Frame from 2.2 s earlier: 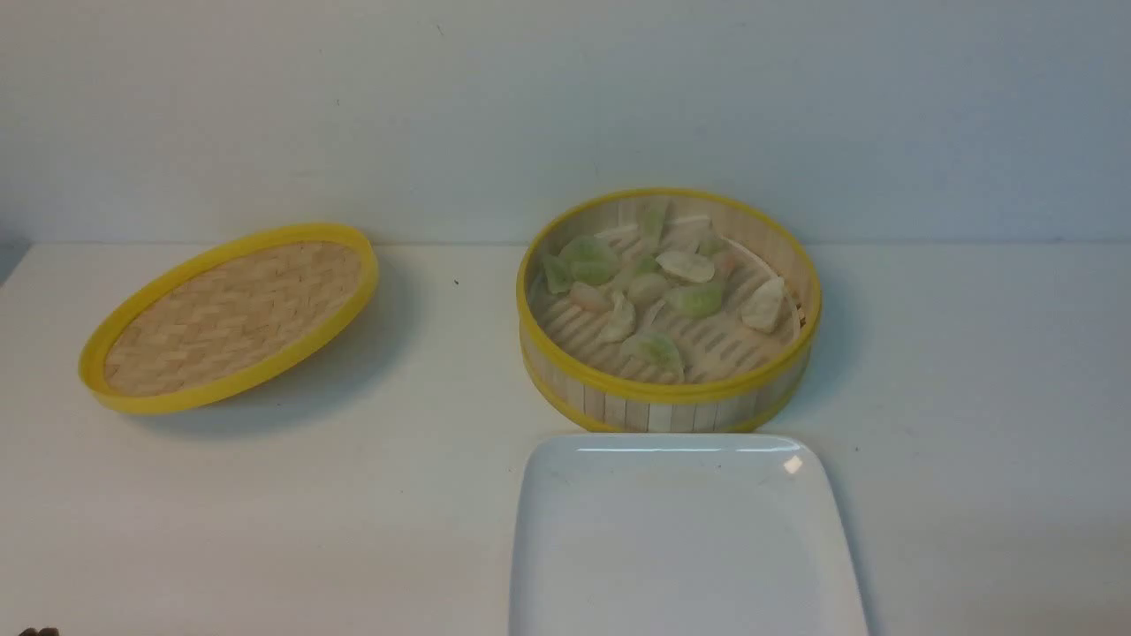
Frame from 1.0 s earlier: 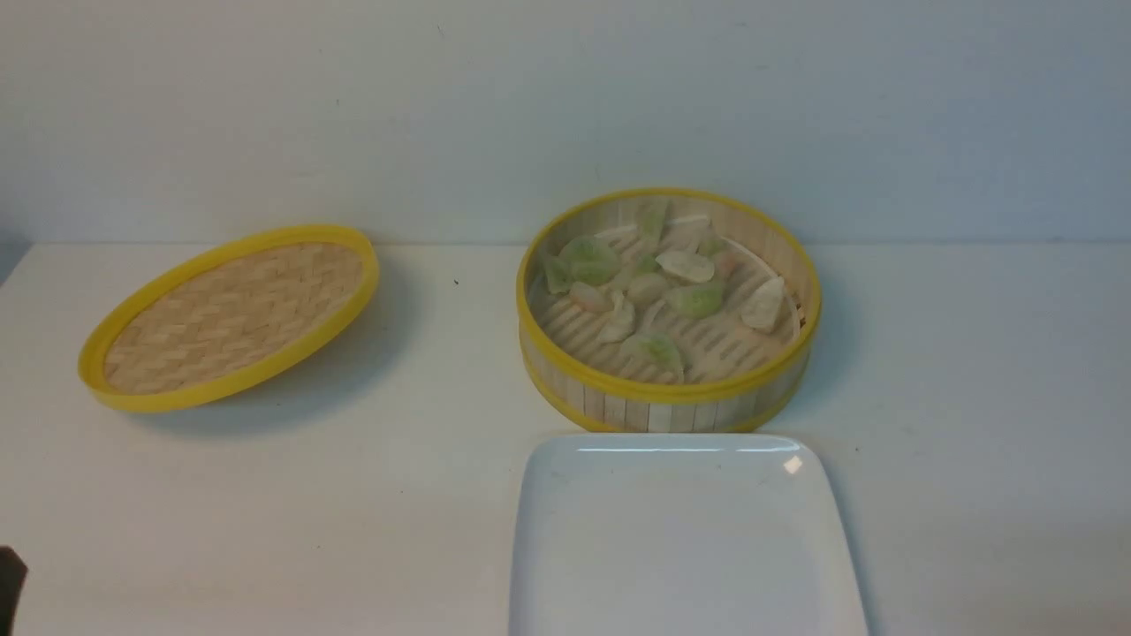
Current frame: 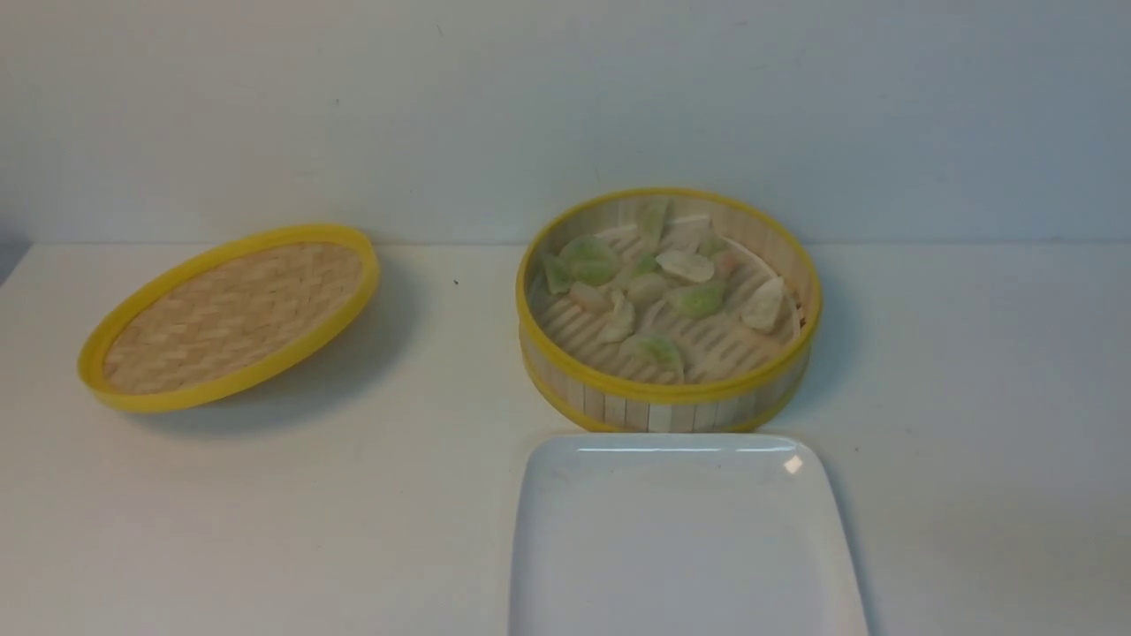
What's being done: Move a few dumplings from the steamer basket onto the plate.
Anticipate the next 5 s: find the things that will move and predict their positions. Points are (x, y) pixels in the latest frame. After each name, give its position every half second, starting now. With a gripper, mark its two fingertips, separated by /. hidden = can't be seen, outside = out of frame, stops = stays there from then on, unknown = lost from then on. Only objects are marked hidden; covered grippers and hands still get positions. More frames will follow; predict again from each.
white dumpling: (617, 320) (617, 320) (617, 320) (617, 320) (622, 323) (623, 318) (619, 307) (645, 404) (668, 528) (663, 539) (663, 539)
robot's left gripper: outside (313, 327)/(313, 327) (546, 289)/(546, 289) (608, 304)/(610, 306) (596, 306)/(630, 327) (601, 332)/(621, 345) (593, 307)/(606, 315) (621, 333)/(636, 340) (647, 540)/(662, 552) (631, 448)/(657, 468) (444, 419)/(444, 419)
robot's right gripper: outside outside outside outside outside outside outside outside outside (1110, 475)/(1110, 475) (897, 329)/(898, 329)

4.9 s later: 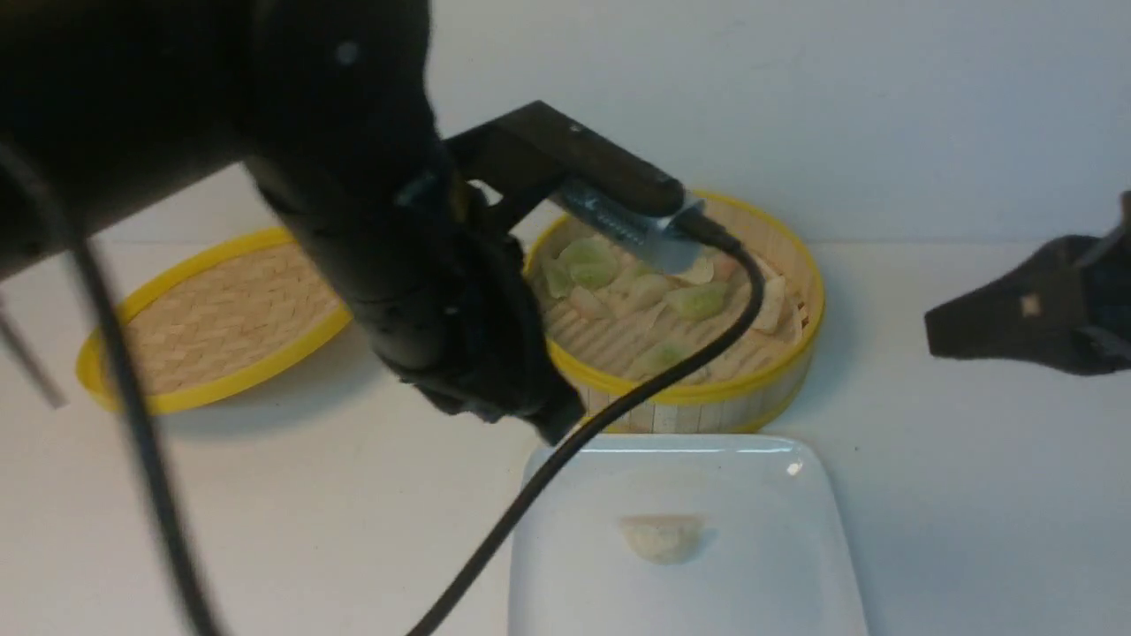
pale green dumpling: (670, 360) (670, 360) (670, 360) (682, 283) (722, 294) (757, 494) (759, 514) (761, 534) stops
robot's left gripper: (505, 398)/(505, 398) (209, 496)/(210, 497) (73, 527)/(73, 528) (60, 532)/(61, 533) (47, 518)/(48, 518) (37, 507)/(38, 507) (65, 465)/(66, 465) (210, 352)/(211, 352) (317, 341)/(318, 341) (206, 239)/(207, 240) (38, 267)/(39, 268)
robot's right gripper: (939, 334)/(939, 334) (711, 274)/(725, 268) (653, 349)/(694, 319) (671, 321)/(689, 310) (741, 288)/(765, 277) (736, 509)/(760, 501) (726, 463)/(767, 449) (1049, 192)/(1049, 192) outside outside outside

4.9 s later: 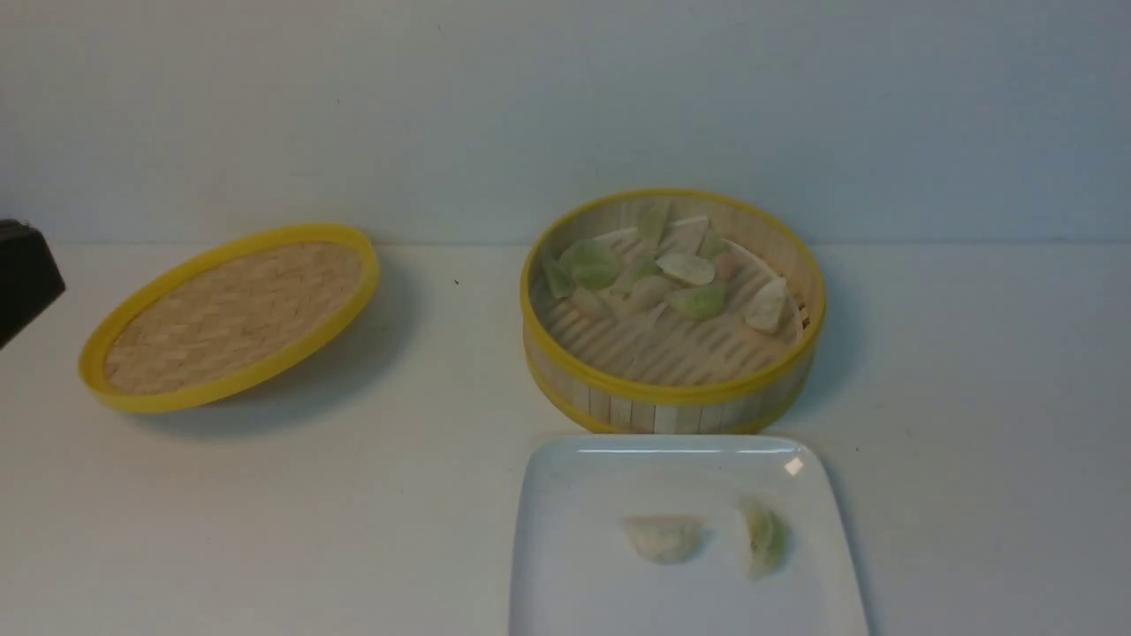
robot's left gripper: (41, 259)/(41, 260) (30, 264)/(31, 265) outside outside stops

